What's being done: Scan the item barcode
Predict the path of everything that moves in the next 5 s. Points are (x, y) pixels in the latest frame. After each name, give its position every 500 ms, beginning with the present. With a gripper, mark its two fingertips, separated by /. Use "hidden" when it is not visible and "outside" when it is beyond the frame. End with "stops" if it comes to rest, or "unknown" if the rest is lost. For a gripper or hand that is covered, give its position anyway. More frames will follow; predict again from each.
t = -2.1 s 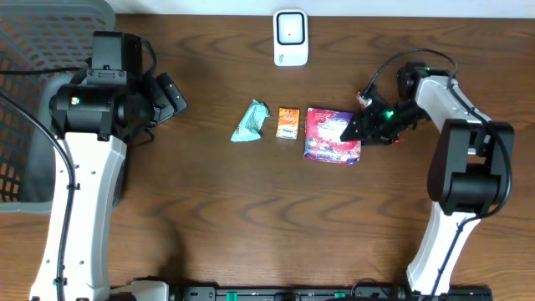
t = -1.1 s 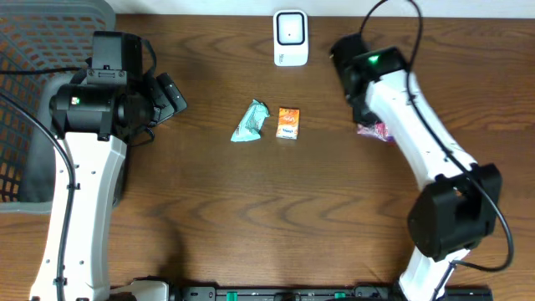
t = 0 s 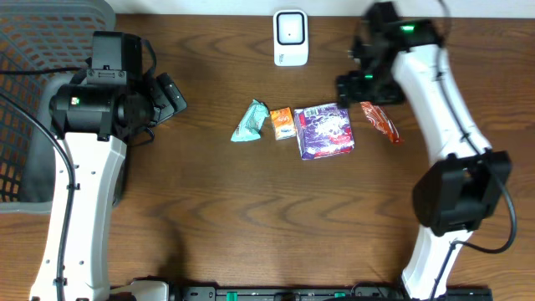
pink and purple packet: (324, 131) (324, 131) (332, 126) (364, 117) (345, 128) (322, 133) (317, 133) (318, 111) (313, 21) (362, 18) (458, 67)
right gripper: (340, 100)/(352, 102) (335, 127)/(347, 130) (346, 127)/(351, 130) (360, 119)/(364, 121) (332, 125)/(340, 126) (317, 130)/(327, 132) (320, 135)/(332, 139) (328, 114)/(332, 117) (322, 25)/(326, 29) (373, 26)/(377, 30) (463, 58)/(467, 64)

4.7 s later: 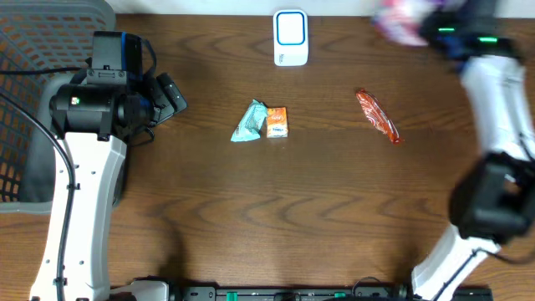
pink and purple packet: (405, 19) (492, 99) (504, 102) stops
red snack bar: (378, 115) (378, 115) (378, 115) (366, 109) (355, 102) (340, 77) (306, 32) (333, 76) (333, 101) (327, 110) (326, 109)
right gripper: (420, 29)/(423, 33) (492, 77)/(497, 84) (446, 48)/(455, 59) (408, 63)/(415, 71) (370, 78)/(375, 84) (335, 72)/(338, 76) (300, 37)/(304, 40) (326, 76)/(332, 78) (321, 97)/(334, 95) (309, 103)/(327, 99) (311, 101)/(326, 99)

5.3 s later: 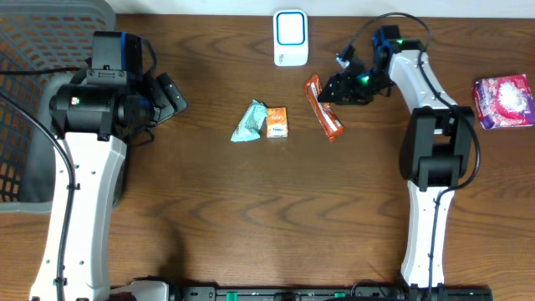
red snack bar: (324, 108) (324, 110) (319, 113) (353, 110) (348, 122) (359, 120) (359, 120) (359, 120) (361, 120) (362, 119) (355, 115)
right gripper: (318, 99)/(328, 102) (308, 104)/(316, 105) (310, 110)/(316, 112) (335, 108)/(343, 107) (326, 119)/(339, 117) (334, 95)/(351, 90) (357, 108)/(370, 109) (333, 116)/(351, 109) (342, 130)/(356, 124) (346, 128)/(357, 123) (350, 120)/(357, 120)

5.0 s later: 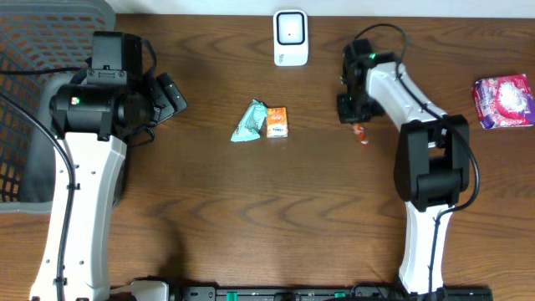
red snack bar: (355, 115) (307, 74) (273, 31) (369, 47) (412, 75) (433, 99) stops
right gripper: (350, 120)/(357, 120) (303, 70)/(307, 72) (269, 28)/(273, 30) (365, 46)/(369, 50) (418, 71)/(427, 76) (446, 86)/(459, 95) (429, 72)/(440, 89) (404, 85)/(418, 103) (378, 80)/(393, 95) (324, 87)/(338, 92) (284, 103)/(308, 108)

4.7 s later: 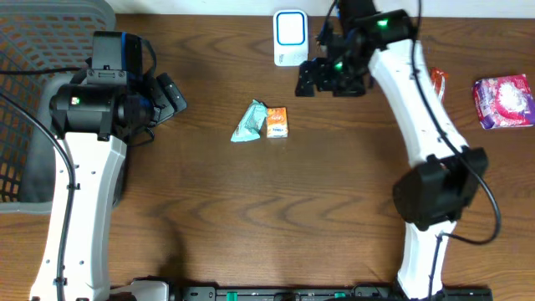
small orange pack: (277, 122) (277, 122) (275, 127) (288, 132) (298, 112) (301, 97) hidden hidden hidden hidden hidden
right gripper: (297, 93)/(312, 94) (276, 110)/(305, 117) (275, 122)/(292, 125) (289, 131)/(296, 132) (298, 112)/(304, 114) (304, 92)/(309, 95) (310, 78)/(316, 79) (316, 63)/(323, 63) (319, 50)/(326, 50) (318, 45)/(325, 45) (309, 43)/(315, 43)

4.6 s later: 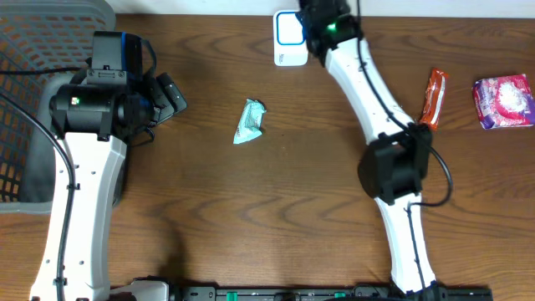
small orange pack: hidden hidden hidden hidden hidden hidden (389, 68) (371, 82) hidden hidden hidden
right gripper: (318, 45)/(324, 45) (307, 43)/(313, 43) (295, 41)/(302, 41) (294, 39)/(300, 39) (310, 41)/(317, 41) (336, 43)/(343, 43) (381, 66)/(388, 66) (367, 78)/(374, 78) (349, 64)/(356, 64) (331, 50)/(338, 50) (341, 49)/(348, 49)

